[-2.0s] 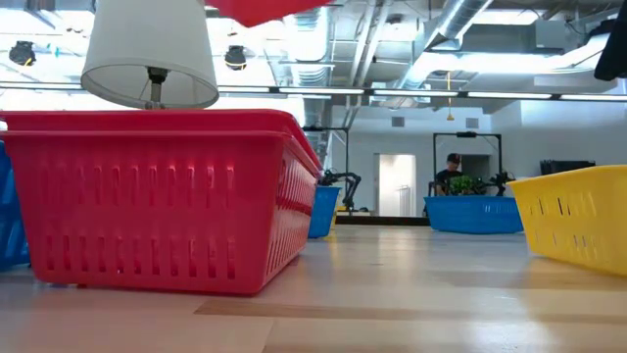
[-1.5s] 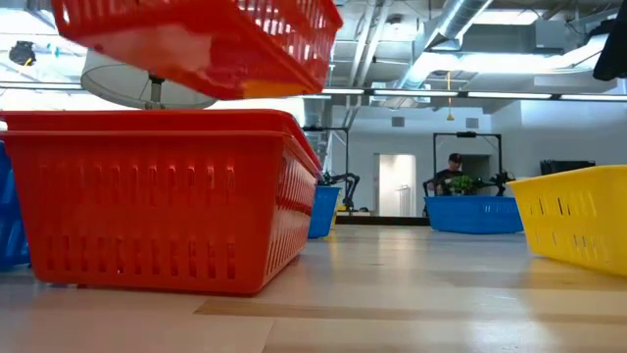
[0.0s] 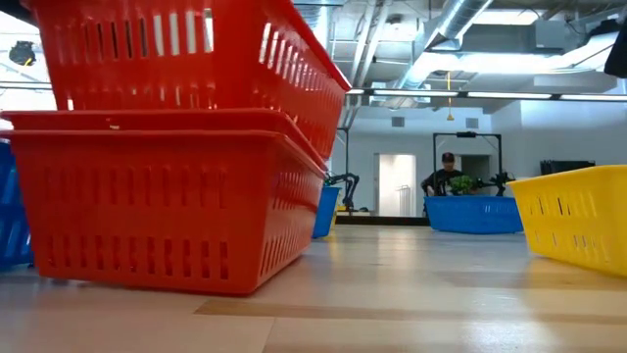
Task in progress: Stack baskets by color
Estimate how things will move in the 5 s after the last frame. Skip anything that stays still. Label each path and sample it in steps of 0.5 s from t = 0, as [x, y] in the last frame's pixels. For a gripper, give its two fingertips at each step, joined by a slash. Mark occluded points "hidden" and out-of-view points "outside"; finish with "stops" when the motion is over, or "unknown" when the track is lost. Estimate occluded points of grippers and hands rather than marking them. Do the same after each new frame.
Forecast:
red plastic basket: [186, 80] [182, 113] [182, 139] [182, 160] stops
nested pair of red baskets: [164, 201] [169, 199] [175, 199] stops
blue plastic basket: [22, 206] [22, 206] [22, 206] [22, 206] [22, 206] [22, 206] [16, 205] [34, 177] [99, 112] [168, 60] [236, 61]
robot's left gripper: [156, 83]/[156, 83] [152, 98]/[164, 93] [152, 64]/[183, 45] [188, 6]/outside outside/[22, 53] outside outside outside outside [171, 33]/[171, 33] [232, 38]/[232, 38]
robot's right gripper: [618, 62]/[618, 63] [617, 61]/[618, 62] [617, 61]/[618, 62] [600, 69]/[601, 73] [598, 66]/[599, 77] [597, 66]/[598, 77] [597, 65]/[598, 76] [597, 65]/[598, 76] [595, 64]/[596, 76] [595, 65]/[596, 76] [534, 82]/[538, 89]

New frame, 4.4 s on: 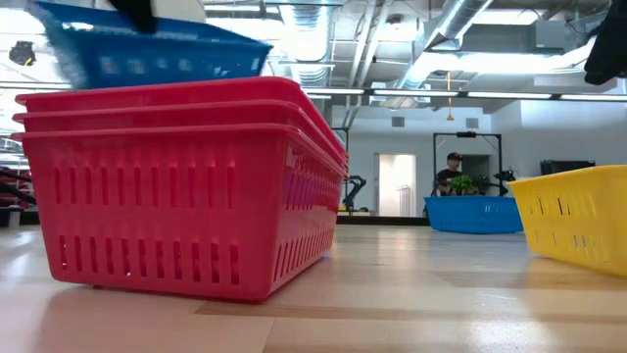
blue plastic basket: [152, 61] [232, 59] [253, 71] [273, 82] [280, 107] [286, 132] [292, 157] [292, 162] hidden hidden hidden
robot's left gripper: [149, 37]/[149, 37] [222, 35]/[222, 35] [245, 51]/[245, 51] [266, 66]/[266, 66] [264, 95]/[264, 95] [278, 127]/[278, 127] [279, 147]/[279, 147] [278, 154]/[278, 154] stops
robot's right gripper: [595, 64]/[596, 76] [547, 77]/[551, 85] [501, 89]/[508, 96] [495, 86]/[503, 94] [494, 84]/[501, 92] [494, 84]/[501, 92] [495, 85]/[501, 93] [495, 84]/[502, 92] [501, 86]/[507, 94] stops

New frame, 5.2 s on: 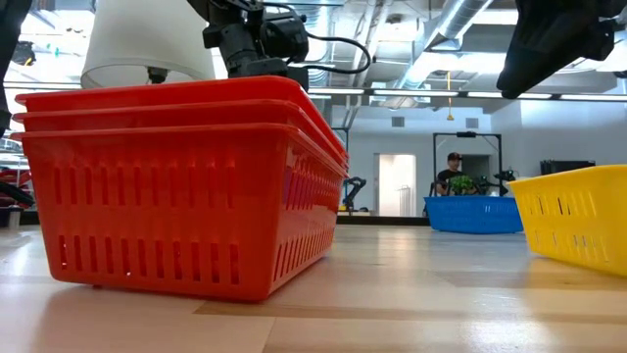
blue plastic basket: [476, 214] [476, 214] [476, 214] [476, 214] [476, 214] [476, 214] [476, 214] [476, 214] [476, 214] [464, 209] [450, 211]
robot's left gripper: [278, 158]/[278, 157] [275, 153]/[275, 153] [274, 172]/[275, 168] [272, 149]/[275, 132] outside outside [375, 92]/[384, 83] [381, 110]/[389, 99] outside outside [315, 46]/[325, 29]
robot's right gripper: [500, 86]/[506, 94] [502, 86]/[508, 94] [506, 87]/[512, 95] [506, 69]/[511, 79] [477, 8]/[478, 21] [473, 41]/[478, 49] [545, 62]/[553, 66] [504, 108]/[514, 105] [471, 189]/[485, 187] [456, 217]/[465, 216] [413, 97]/[412, 118]

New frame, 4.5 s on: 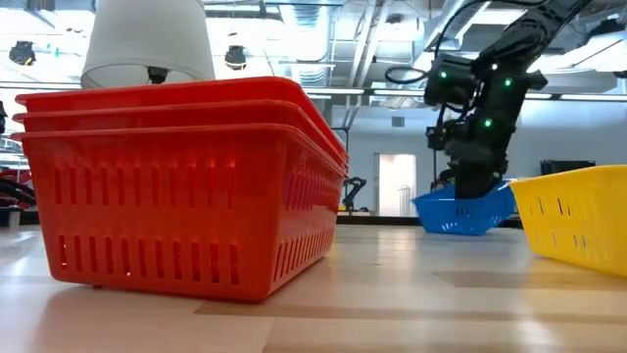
blue plastic basket: [464, 209] [450, 211] [437, 213] [435, 214] [440, 214] [454, 171] [397, 120] [288, 82] hidden hidden hidden
robot's left gripper: outside [315, 46]/[325, 29] [356, 142]/[372, 134] [395, 191]/[414, 188] [404, 202]/[410, 201] [424, 174]/[424, 174] [379, 72]/[380, 72] [277, 41]/[277, 41] [265, 122]/[265, 122] [257, 137]/[257, 137] [266, 139]/[266, 139]
robot's right gripper: [456, 217]/[465, 216] [413, 97]/[412, 118] [477, 26]/[480, 56] [503, 8]/[500, 44] [509, 4]/[504, 41] [497, 11]/[495, 44] [500, 17]/[498, 48] [502, 20]/[500, 50] stops

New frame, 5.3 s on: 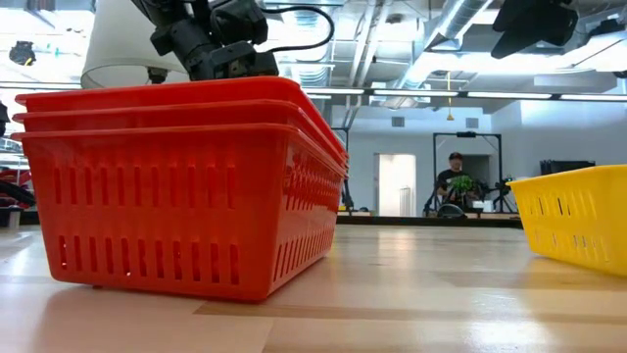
yellow plastic basket: [586, 219] [586, 219] [586, 219] [586, 219] [558, 217] [531, 216] [521, 216] [520, 216] [517, 209] [500, 147] [390, 151]
robot's left gripper: [265, 149]/[265, 149] [266, 154]/[267, 148] [288, 118]/[292, 104] [329, 57]/[331, 33] [346, 58]/[351, 32] [388, 102]/[396, 76] [419, 140]/[430, 117] [432, 202]/[447, 190] [435, 205]/[436, 204] [434, 134]/[434, 134] [324, 79]/[324, 79]
robot's right gripper: [500, 23]/[500, 52] [500, 23]/[500, 52] [565, 103]/[576, 121] outside outside [540, 189]/[564, 194] [562, 148]/[584, 156] [574, 151]/[596, 158] [574, 151]/[595, 158] [605, 151]/outside outside

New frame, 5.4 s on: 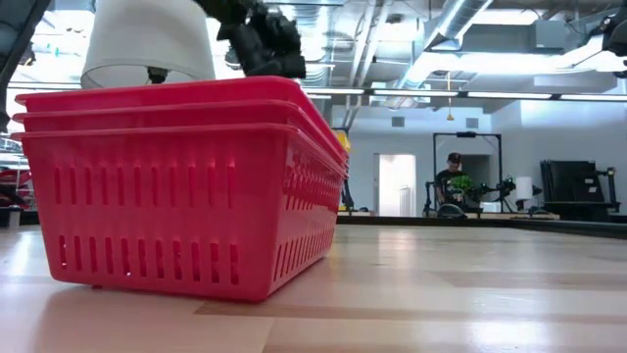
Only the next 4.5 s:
robot's left gripper: [290, 131]/[290, 131] [286, 160]/[286, 160] [281, 165]/[280, 165] [281, 156]/[279, 154] outside outside outside [150, 1]/outside [139, 47]/[113, 19] [133, 65]/[104, 39]
robot's right gripper: outside outside outside outside [525, 50]/[538, 69] outside outside outside/[486, 27] [486, 86]/[482, 106] [481, 119]/[482, 133]

